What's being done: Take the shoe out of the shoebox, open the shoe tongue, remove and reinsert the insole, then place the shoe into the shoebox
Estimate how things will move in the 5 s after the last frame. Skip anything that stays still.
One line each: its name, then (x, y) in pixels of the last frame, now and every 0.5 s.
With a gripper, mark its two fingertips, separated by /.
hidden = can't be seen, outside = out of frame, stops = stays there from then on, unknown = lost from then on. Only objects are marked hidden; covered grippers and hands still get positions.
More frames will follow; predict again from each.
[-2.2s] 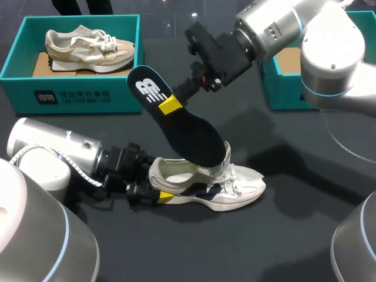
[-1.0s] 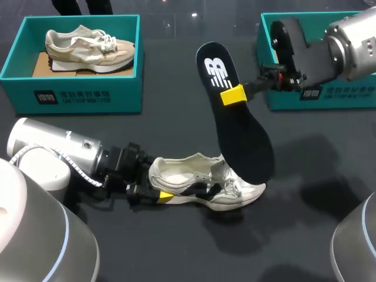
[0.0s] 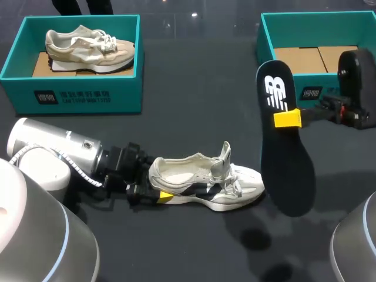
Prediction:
black and blue insole: (285, 142) (277, 146) stops
robot's left gripper: (175, 173)/(172, 196) (175, 173)/(172, 196) (173, 172)/(170, 197) (163, 171)/(159, 197) (159, 167)/(151, 194) (156, 158)/(151, 184) (156, 158)/(151, 185) (162, 155)/(157, 183) (172, 150)/(166, 179) (193, 144)/(187, 171) (203, 156)/(200, 174)
robot's right gripper: (273, 121)/(272, 121) (266, 124)/(265, 124) stops

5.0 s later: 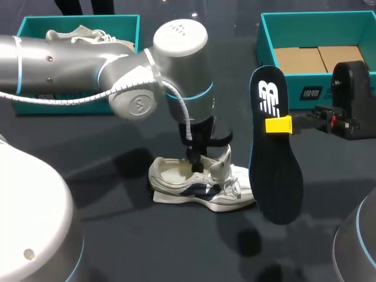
white sneaker with navy logo: (205, 182) (205, 180) (204, 176) (202, 174) (196, 175) (190, 177) (196, 183) stops
robot's left gripper: (203, 156)/(200, 174) (200, 168)/(200, 169) (200, 163)/(199, 164) (202, 159)/(201, 159) (199, 159)/(198, 159) (201, 165)/(200, 165) (204, 173)/(204, 173) (204, 171)/(203, 171) (205, 173)/(204, 173) (217, 171)/(206, 170) (236, 141)/(203, 144)

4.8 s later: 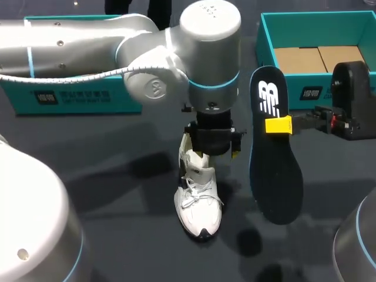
black and blue insole: (275, 147) (275, 147) (275, 147) (278, 142) (279, 130) (274, 115) (266, 112) (258, 110) (252, 109) (246, 107) (234, 107)
robot's left gripper: (229, 156)/(204, 157) (229, 126)/(195, 133) (225, 109)/(196, 123) (214, 103)/(193, 122) (205, 86)/(194, 113) (204, 88)/(194, 115) (203, 83)/(194, 109) (194, 85)/(191, 112) (193, 81)/(190, 109) (191, 80)/(186, 104) (200, 86)/(196, 111)
robot's right gripper: (265, 127)/(264, 126) (265, 127)/(264, 126) (265, 127)/(264, 126) (266, 124)/(266, 123) (269, 104)/(268, 104) (264, 90)/(264, 90) (257, 85)/(256, 86) (245, 83)/(245, 84) (247, 80)/(247, 81) (242, 80)/(242, 81) (224, 80)/(224, 82)

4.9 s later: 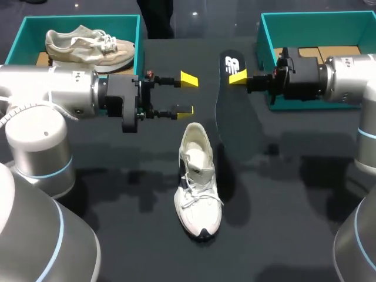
black and blue insole: (237, 107) (226, 105) (220, 105) (217, 105) (217, 104) (216, 104) (207, 101) (196, 97) (188, 91) (186, 82) (185, 75)
robot's left gripper: (197, 85)/(193, 110) (205, 83)/(199, 107) (212, 87)/(208, 105) (214, 92)/(212, 102) (216, 96)/(215, 102) (216, 100)/(215, 101) (196, 103)/(196, 105) (189, 100)/(189, 102) (183, 91)/(183, 94) (184, 87)/(184, 89) (182, 83)/(182, 84)
robot's right gripper: (229, 81)/(229, 82) (217, 78)/(217, 80) (209, 81)/(209, 82) (206, 80)/(206, 82) (206, 80)/(206, 82) (207, 79)/(207, 83) (228, 74)/(225, 97) stops

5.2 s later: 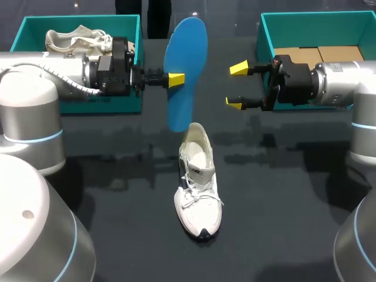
black and blue insole: (185, 72) (185, 79) (186, 87) (187, 94) (188, 98) (190, 101) stops
robot's left gripper: (184, 76)/(184, 77) (184, 74)/(184, 74) (184, 81)/(183, 80) (187, 89)/(186, 88) (190, 92)/(190, 91) stops
robot's right gripper: (229, 73)/(226, 99) (230, 73)/(226, 99) (231, 74)/(230, 99) (228, 72)/(235, 94) (219, 62)/(237, 82) (198, 62)/(227, 79) (172, 68)/(209, 77) (157, 73)/(198, 76) (150, 73)/(192, 75) (167, 73)/(208, 82) (191, 83)/(229, 93)

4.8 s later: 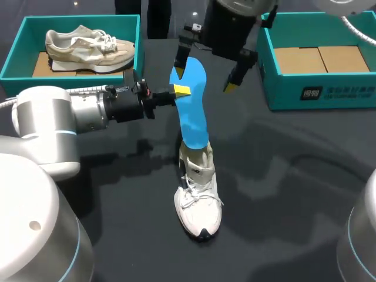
black and blue insole: (190, 101) (190, 101) (190, 101) (190, 101) (187, 88) (183, 73) (184, 66) (182, 69) (182, 78) (178, 87) (179, 97)
robot's left gripper: (190, 92)/(190, 91) (190, 92)/(190, 91) (190, 92)/(190, 91) (190, 92)/(190, 91) (187, 82)/(187, 81) (183, 75)/(183, 75) (186, 73)/(186, 74) (182, 79)/(182, 80) (185, 85)/(185, 87) (179, 86)/(178, 88) (180, 98)/(179, 100)
robot's right gripper: (180, 78)/(220, 89) (204, 89)/(241, 99) (211, 94)/(239, 112) (215, 97)/(234, 120) (219, 96)/(228, 122) (220, 96)/(225, 122) (219, 95)/(225, 121) (219, 95)/(225, 121) (219, 95)/(225, 121) (220, 95)/(225, 121) (215, 97)/(219, 123)

